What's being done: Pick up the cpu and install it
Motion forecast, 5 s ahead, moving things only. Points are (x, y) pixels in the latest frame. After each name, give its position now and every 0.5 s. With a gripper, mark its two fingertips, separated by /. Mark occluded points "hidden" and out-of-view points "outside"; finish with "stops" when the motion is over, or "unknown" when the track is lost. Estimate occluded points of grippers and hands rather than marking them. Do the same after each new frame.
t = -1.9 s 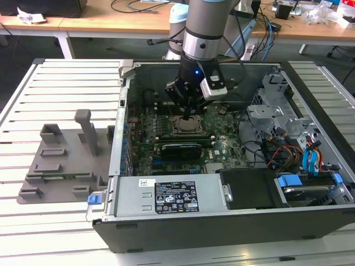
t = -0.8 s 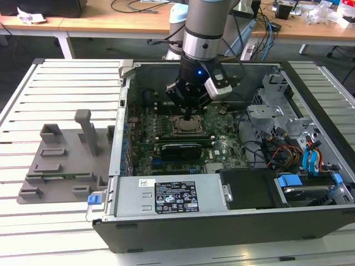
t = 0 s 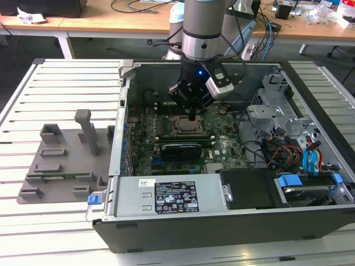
gripper: (191, 119)/(191, 119) (193, 118)/(192, 118) (191, 116)/(190, 116) (190, 116)/(190, 116) (190, 115)/(190, 115) (190, 115)/(190, 115) (190, 114)/(190, 114) (190, 112)/(190, 112) (191, 110)/(190, 110) (191, 109)/(190, 109) (186, 109)/(186, 109)

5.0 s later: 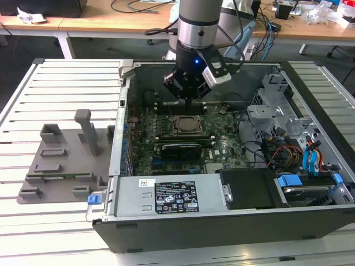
thin metal CPU socket locking lever: (170, 110) (170, 110) (170, 110) (170, 110) (170, 110) (170, 110) (170, 110) (171, 109) (172, 109) (174, 109) (181, 110)
gripper: (186, 109)/(186, 109) (178, 109)/(178, 109) (173, 109)/(173, 109) (166, 109)/(166, 109) (163, 106)/(163, 106) (162, 104)/(161, 104) (162, 102)/(162, 102) (165, 102)/(165, 102) (168, 102)/(168, 102) (172, 102)/(172, 102) (174, 102)/(174, 102)

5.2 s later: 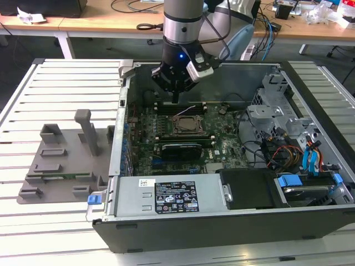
gripper: (175, 102)/(175, 102) (178, 102)/(178, 102) (180, 104)/(180, 104) (183, 105)/(182, 105) (183, 106)/(183, 106) (183, 108)/(183, 108) (183, 108)/(182, 109) (185, 109)/(185, 109) (187, 113)/(186, 113) (188, 114)/(188, 114) (189, 116)/(189, 116)

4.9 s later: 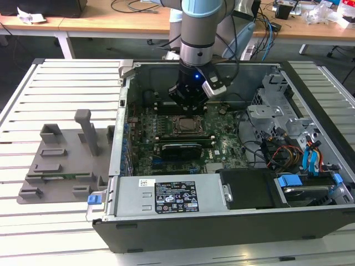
gripper: (189, 115)/(189, 115) (191, 115)/(191, 115) (193, 115)/(192, 115) (195, 114)/(195, 114) (196, 118)/(195, 118) (196, 120)/(196, 120) (197, 117)/(196, 117) (197, 113)/(197, 113) (198, 109)/(198, 109) stops

